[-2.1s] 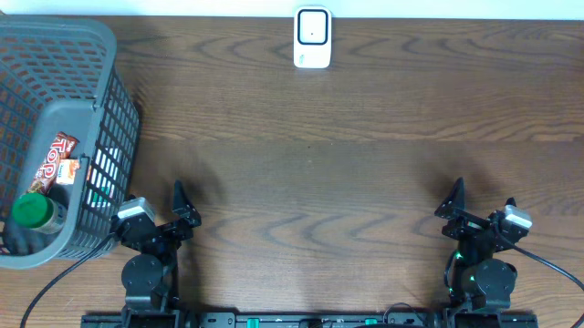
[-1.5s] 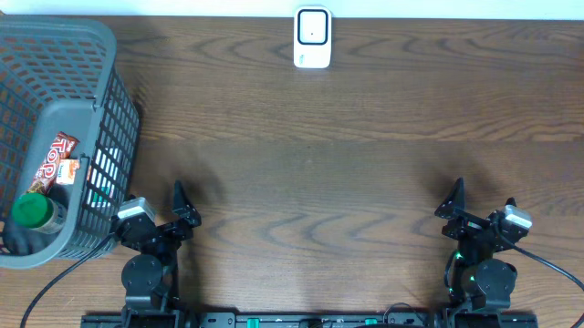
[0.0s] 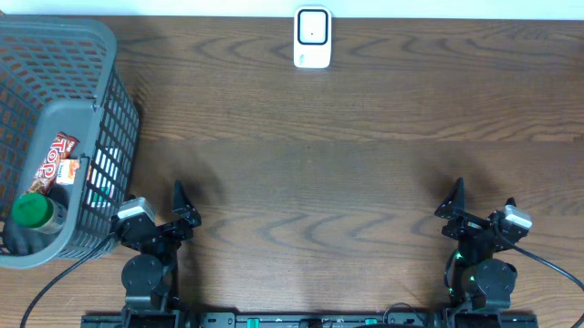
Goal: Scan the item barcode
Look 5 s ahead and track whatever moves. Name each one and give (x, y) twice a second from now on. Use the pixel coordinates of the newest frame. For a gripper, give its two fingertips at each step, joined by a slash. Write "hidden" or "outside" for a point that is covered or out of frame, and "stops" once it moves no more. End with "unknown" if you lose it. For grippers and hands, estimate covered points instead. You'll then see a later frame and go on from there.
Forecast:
robot's left gripper: (135, 196)/(177, 183) (135, 196)/(177, 183) (174, 187)/(216, 190) (198, 179)/(238, 195) (196, 156)/(240, 172) (177, 138)/(230, 152) (69, 111)/(140, 96) outside outside/(16, 153) outside/(23, 189) (10, 242)/(35, 198)

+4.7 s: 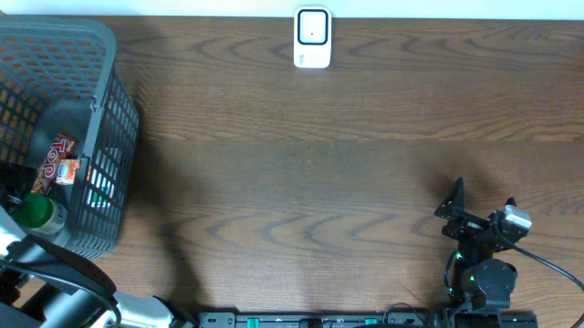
green-lidded white jar: (38, 213) (40, 212) (41, 211) (42, 209) (43, 208) (44, 209) (47, 209) (47, 209) (47, 209) hidden (62, 104)
robot's left gripper: outside/(25, 193) (12, 241)/(36, 197) (10, 237)/(32, 192) (14, 233)/(35, 188) (10, 227)/(31, 182) (19, 229)/(39, 186) (27, 232)/(48, 191) (31, 233)/(51, 192) (41, 229)/(56, 198) (32, 217)/(44, 187) (9, 143)/(15, 108)

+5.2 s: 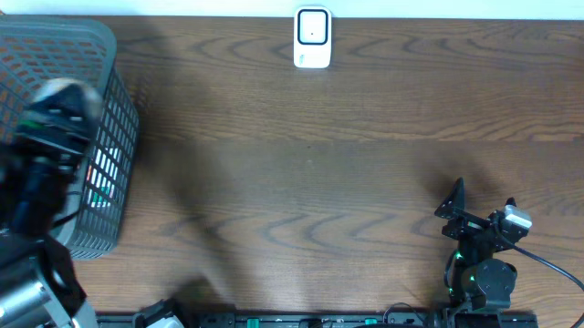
green-lidded white jar: (62, 104) (230, 109) (273, 145) (270, 153) (265, 172) (265, 176) (266, 176) (267, 176) (268, 176) (269, 176) (263, 176)
robot's left gripper: (68, 117)/(79, 88) (220, 117)/(245, 99) (256, 154)/(283, 146) (252, 156)/(281, 150) (247, 168)/(277, 164) (241, 165)/(282, 160) (143, 73)/(202, 51) outside/(8, 109) (49, 183)/(62, 142) (74, 195)/(83, 159) (77, 190)/(83, 173)

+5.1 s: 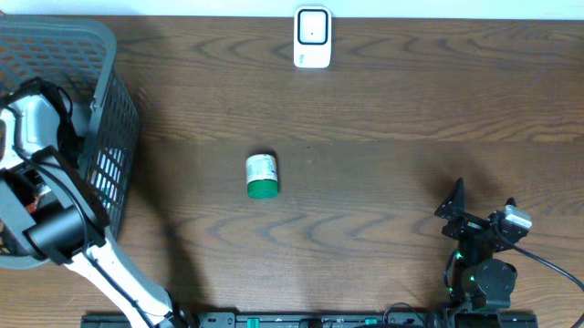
small orange packet: hidden hidden (230, 87) (303, 137) (314, 165) stops
red candy bar: (47, 172) (47, 172) (47, 172) (47, 172) (47, 172) (47, 172) (47, 172) (46, 172) (45, 172) (43, 169) (55, 163)
robot's left gripper: (75, 192)/(81, 176) outside (204, 95)/(221, 79) (304, 147)/(323, 141) (280, 151)/(321, 147) outside/(38, 53) (19, 160)/(53, 116) (27, 162)/(69, 134) (24, 171)/(67, 150) (57, 170)/(58, 169) (20, 127)/(22, 126)

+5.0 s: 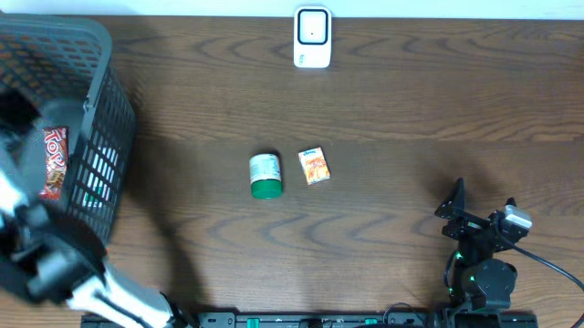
red candy bar: (55, 163) (55, 163) (55, 163) (55, 162) (37, 144) (11, 117) (100, 129) (238, 155) (348, 176) (339, 182) (337, 183)
robot's left gripper: (20, 127)/(22, 126) outside/(23, 104) (18, 162)/(57, 141) (43, 174)/(74, 157) (68, 168)/(70, 167) outside (128, 119)/(130, 119) (327, 138)/(329, 138) (344, 188)/(345, 188) (319, 138)/(357, 151) (28, 116)/(72, 84)

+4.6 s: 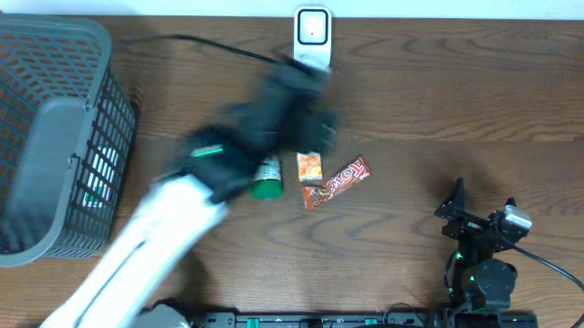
white and green pouch: (99, 177) (99, 177) (99, 177) (99, 177) (99, 177) (91, 172) (77, 165) (29, 114) (113, 92) (258, 112) (337, 138)
robot's left gripper: (285, 102)/(328, 112) (9, 137)/(48, 98) (46, 170)/(79, 139) (59, 173)/(98, 157) (81, 182)/(117, 170) (100, 174)/(103, 174) (74, 163)/(77, 162) (8, 110)/(11, 108) (118, 91)/(120, 90) (281, 109)/(283, 109) (344, 140)/(346, 141)

